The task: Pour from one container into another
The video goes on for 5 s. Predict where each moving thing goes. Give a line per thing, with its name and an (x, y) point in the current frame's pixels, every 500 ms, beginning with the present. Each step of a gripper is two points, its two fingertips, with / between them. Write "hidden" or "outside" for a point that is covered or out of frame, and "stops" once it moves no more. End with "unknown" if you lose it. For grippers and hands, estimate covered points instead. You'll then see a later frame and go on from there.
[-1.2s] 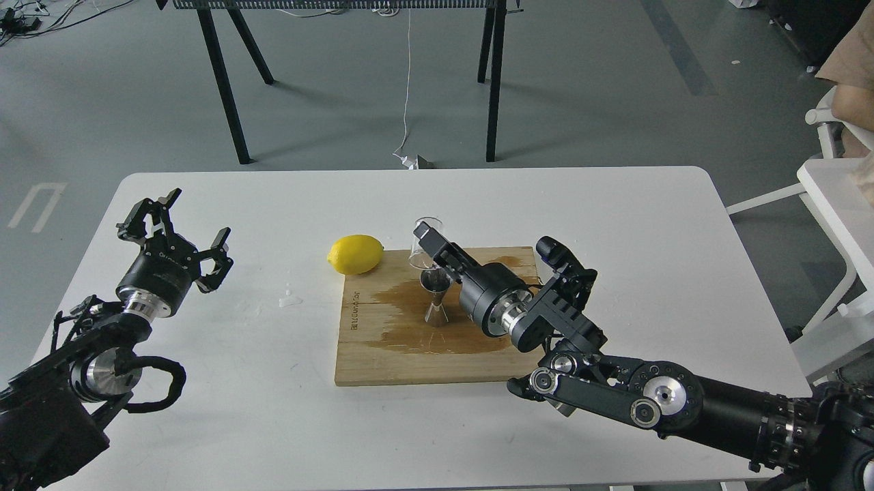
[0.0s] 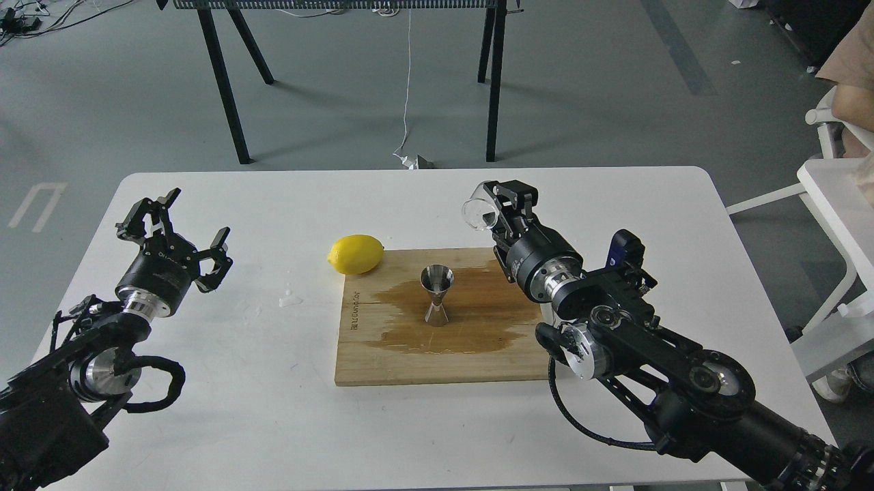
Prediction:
small clear glass cup: (482, 207) (579, 215) (655, 239) (666, 291) (665, 303) stops
robot's right gripper: (489, 186)/(487, 209) (597, 198)/(579, 218) (667, 236)/(641, 244) (675, 291)/(651, 293) (678, 303)/(651, 305) (680, 307)/(646, 309) (690, 306)/(643, 309) (693, 300)/(644, 305) (712, 225)/(654, 242) (697, 140)/(635, 178) (703, 173)/(643, 204)

